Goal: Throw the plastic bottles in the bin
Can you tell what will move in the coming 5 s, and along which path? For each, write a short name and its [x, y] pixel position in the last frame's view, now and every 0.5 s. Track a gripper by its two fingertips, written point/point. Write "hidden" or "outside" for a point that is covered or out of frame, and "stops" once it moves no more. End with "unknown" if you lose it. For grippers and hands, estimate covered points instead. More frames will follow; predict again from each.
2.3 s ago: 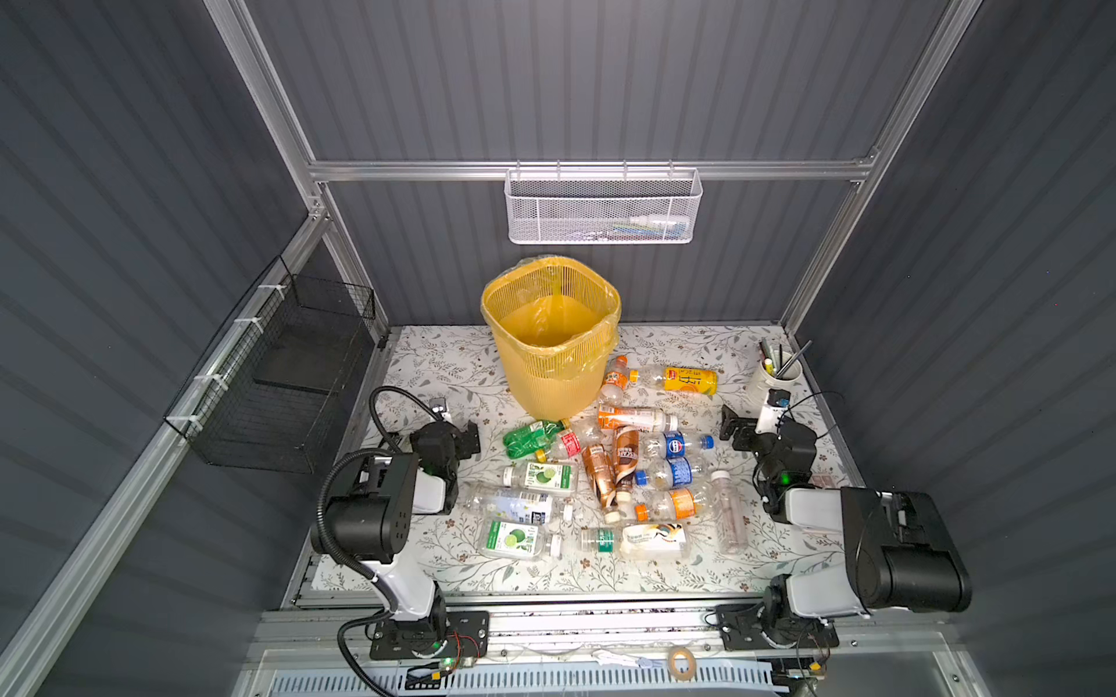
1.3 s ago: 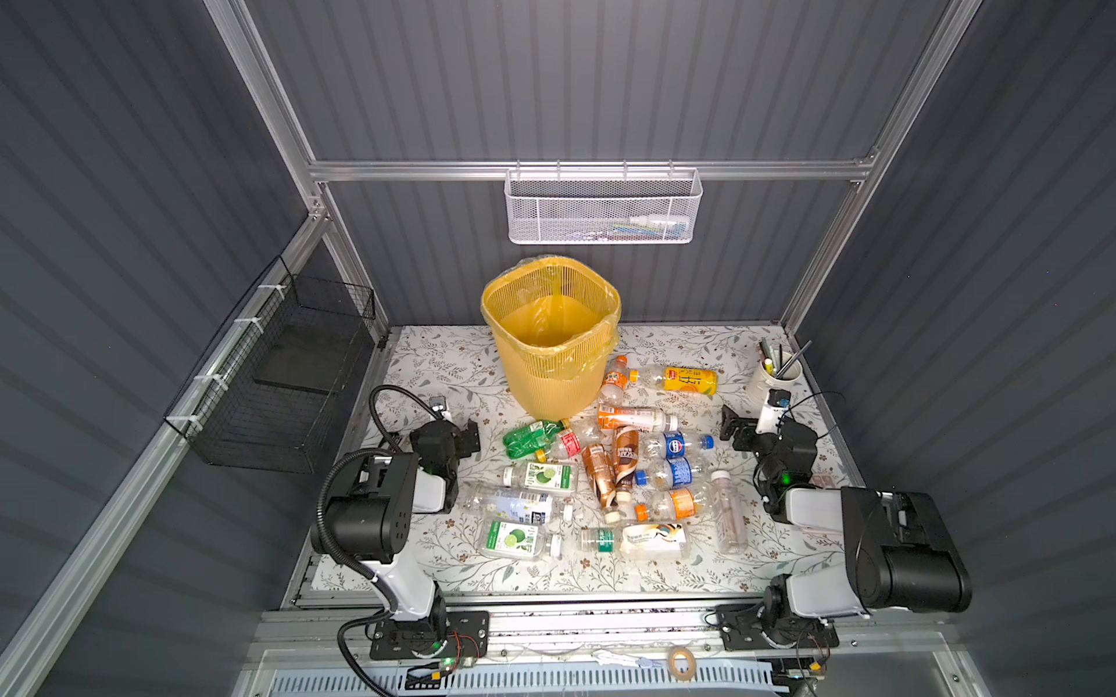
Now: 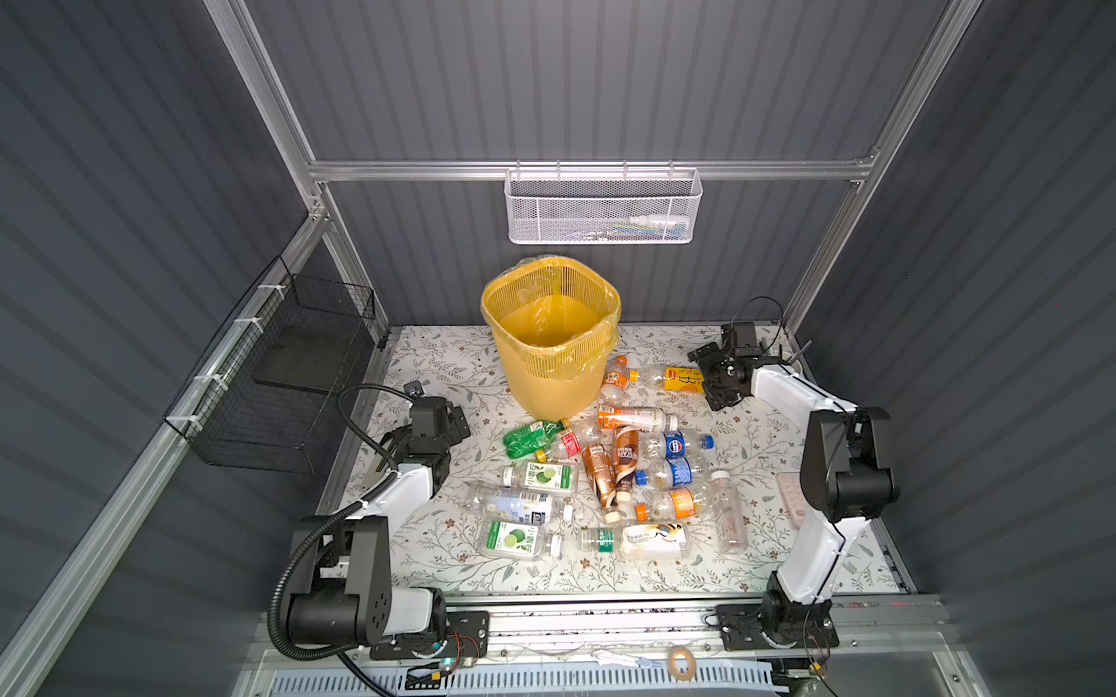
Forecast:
yellow-label bottle: [680, 378] [678, 380] [677, 387] [676, 352] [701, 284] [613, 300] [546, 319] [558, 338] stops
robot's left gripper: [412, 429]/[453, 414] [414, 432]/[455, 417] [414, 433]/[455, 418] [412, 432]/[452, 414] [410, 435]/[450, 415] [411, 433]/[452, 413] [418, 431]/[459, 412] [431, 428]/[473, 411] [431, 431]/[474, 415] [438, 437]/[480, 422] [441, 437]/[482, 421]
robot's right gripper: [692, 358]/[708, 392] [683, 363]/[699, 396] [687, 372]/[700, 394] [686, 338]/[696, 356] [710, 265]/[719, 280] [629, 197]/[646, 207] [621, 253]/[658, 259] [692, 356]/[727, 377] [716, 452]/[751, 475] [723, 501]/[753, 522] [724, 512]/[746, 527]

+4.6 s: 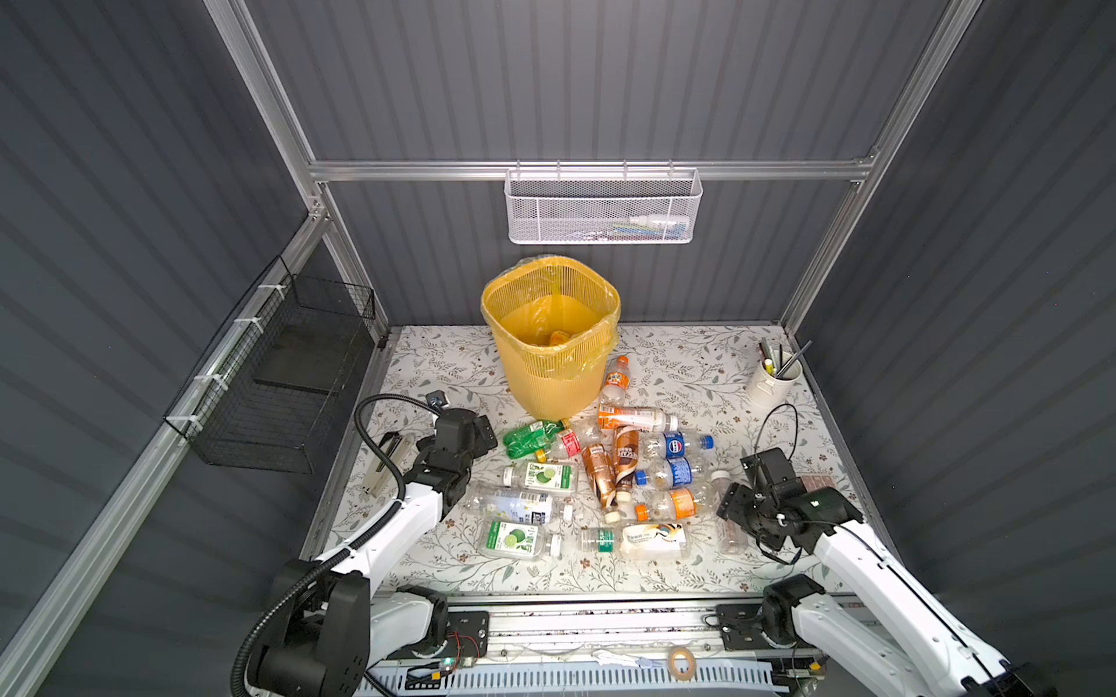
clear unlabelled bottle: [727, 511] [731, 516] [752, 486] [662, 411] [572, 336] hidden hidden hidden hidden hidden hidden
robot's left gripper: [440, 437]/[482, 422] [441, 437]/[482, 421] [439, 437]/[480, 420] [437, 437]/[479, 419] [438, 442]/[480, 425] [459, 427]/[505, 419] [555, 425]/[597, 448] [626, 471]/[647, 517] [635, 506]/[648, 553] [642, 520]/[652, 565] [644, 532]/[651, 561]
robot's right gripper: [721, 504]/[752, 524] [724, 513]/[744, 526] [740, 470]/[753, 481] [703, 300]/[713, 308] [580, 272]/[609, 281] [657, 312]/[691, 325] [719, 372]/[749, 398] [739, 378]/[766, 407] [738, 385]/[765, 415] [744, 390]/[771, 420] [745, 392]/[772, 422]

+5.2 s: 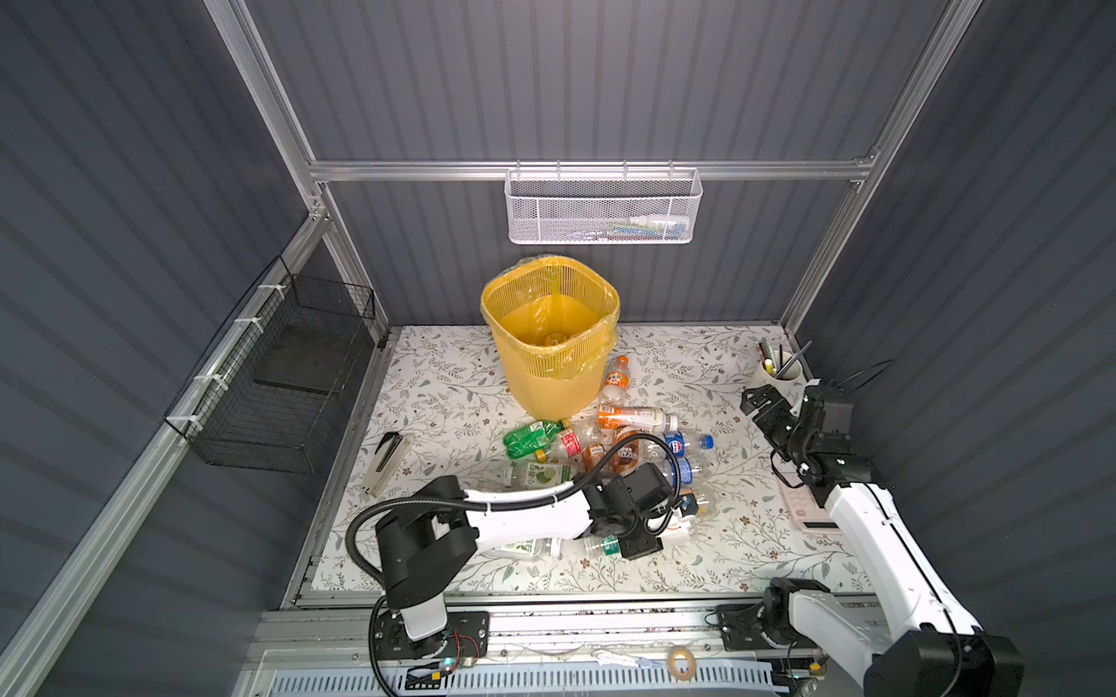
white-label bottle: [645, 537] [628, 457] [567, 288] [555, 328] hidden hidden hidden hidden hidden hidden hidden
orange-capped soda bottle: [617, 376] [617, 376] [617, 376] [617, 376] [617, 376] [617, 376] [617, 376] [617, 376] [623, 373] [650, 334] [626, 302]
robot's left gripper: [649, 521]/[657, 549] [638, 406]/[658, 431] [536, 247]/[582, 260] [504, 280]/[559, 289] [471, 338]/[525, 337] [428, 372]/[479, 357] [409, 427]/[451, 404] [418, 435]/[459, 413] [419, 436]/[460, 415] [423, 445]/[463, 423] [428, 452]/[466, 428]
robot's right gripper: [746, 392]/[773, 422] [746, 391]/[771, 422] [734, 390]/[758, 418] [733, 389]/[759, 418] [711, 397]/[736, 426] [664, 372]/[692, 393] [617, 376]/[642, 390] [608, 383]/[631, 395] [610, 385]/[625, 393] [646, 341]/[659, 351] [610, 265]/[624, 271]

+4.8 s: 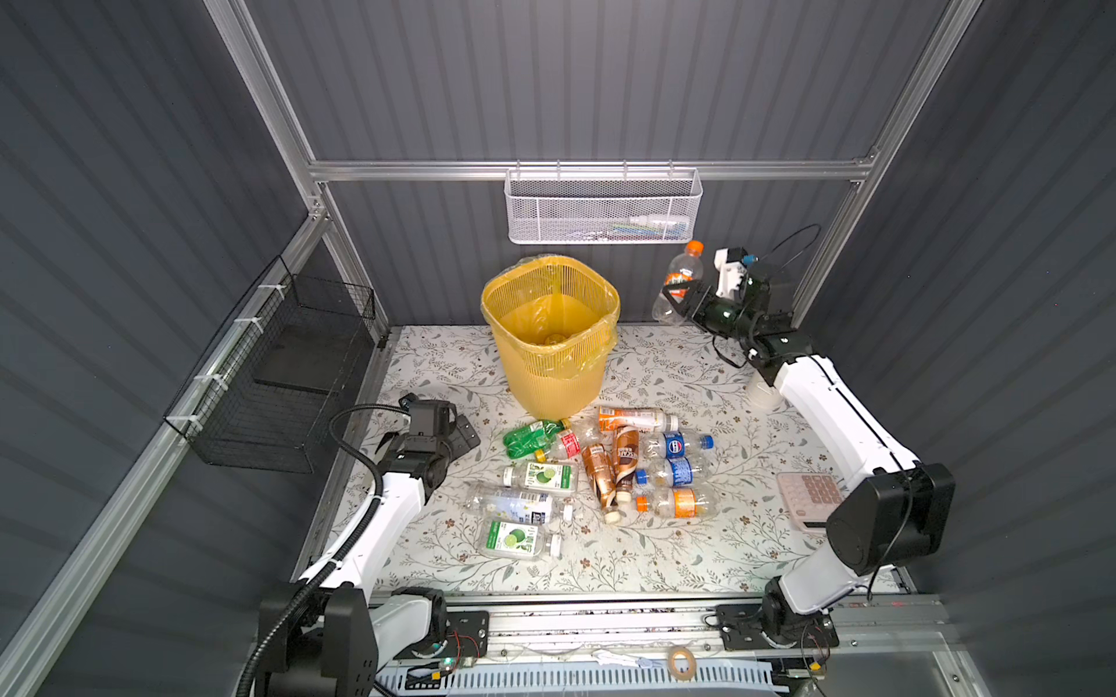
orange-capped soda bottle: [678, 282] [547, 331] [539, 336] stops
clear bottle with pale blue label: [520, 505] [520, 505] [520, 505] [520, 505] [520, 505] [520, 505] [521, 505] [521, 507] [515, 511] [504, 488] [471, 375]
robot's left gripper: [426, 452]/[465, 429] [428, 456]/[466, 432] [431, 451]/[469, 426] [451, 458]/[491, 435] [474, 495]/[505, 461] [493, 506]/[515, 477] [494, 510]/[516, 483] [495, 514]/[517, 487] [492, 518]/[515, 490] [487, 510]/[504, 487] [437, 394]/[462, 372]
robot's right gripper: [662, 292]/[674, 299] [574, 283]/[602, 291] [653, 307]/[686, 318] [681, 361]/[712, 378] [690, 367]/[719, 387] [698, 370]/[726, 392] [704, 370]/[731, 394] [706, 373]/[732, 398] [709, 376]/[736, 401] [717, 377]/[743, 403] [734, 387]/[760, 415]

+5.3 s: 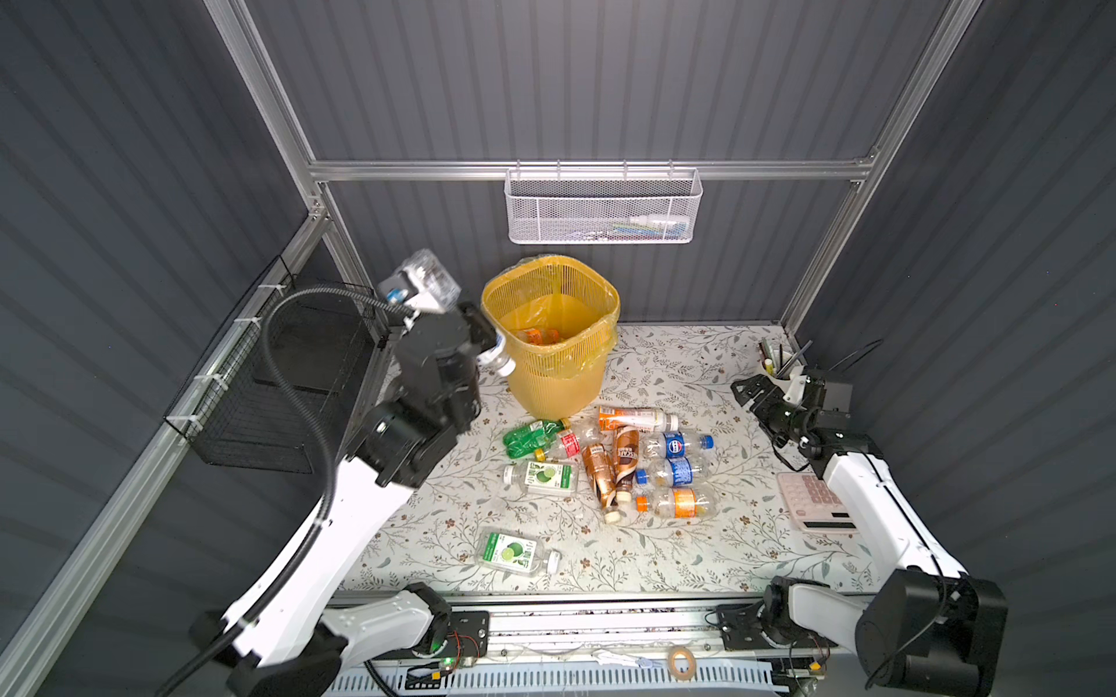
clear bottle with pale blue label: [453, 315] [541, 314] hidden hidden hidden hidden hidden hidden hidden hidden hidden
square lime-label bottle: [516, 554] [516, 554] [516, 554] [516, 554] [516, 554] [516, 554] [517, 557] [509, 499] [503, 375] [511, 261] hidden
robot's left gripper: [438, 309]/[470, 292] [496, 279]/[543, 269] [461, 310]/[512, 299] [457, 399]/[502, 375] [474, 509]/[508, 470] [490, 561]/[519, 517] [501, 575]/[524, 534] [501, 547]/[519, 519] [466, 392]/[493, 370] [519, 277]/[559, 259] [497, 281]/[546, 270]
robot's right gripper: [734, 385]/[759, 413] [730, 390]/[755, 417] [720, 404]/[743, 434] [721, 416]/[745, 449] [727, 420]/[752, 453] [732, 429]/[759, 461] [738, 431]/[766, 463] [738, 432]/[766, 464] [739, 418]/[766, 448] [739, 412]/[764, 442] [743, 422]/[767, 456]

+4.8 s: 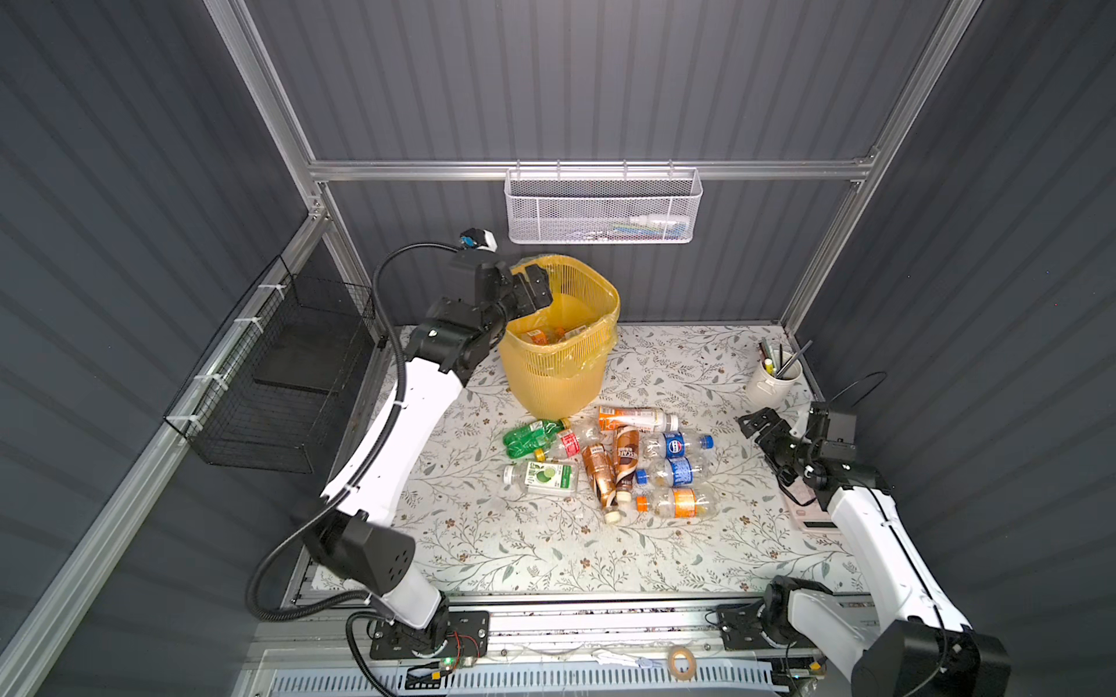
clear bottle with orange label: [675, 504] [675, 504] [675, 504] [675, 504] [675, 504] [677, 509] hidden hidden [556, 329] stops
robot's left gripper: [502, 291]/[546, 275] [551, 324]/[602, 335] [657, 422]/[683, 464] [684, 469]/[695, 513] [683, 488]/[692, 526] [685, 501]/[693, 528] [699, 453]/[710, 476] [588, 251]/[617, 266] [541, 264]/[593, 280] [526, 312]/[579, 324] [487, 398]/[536, 385]

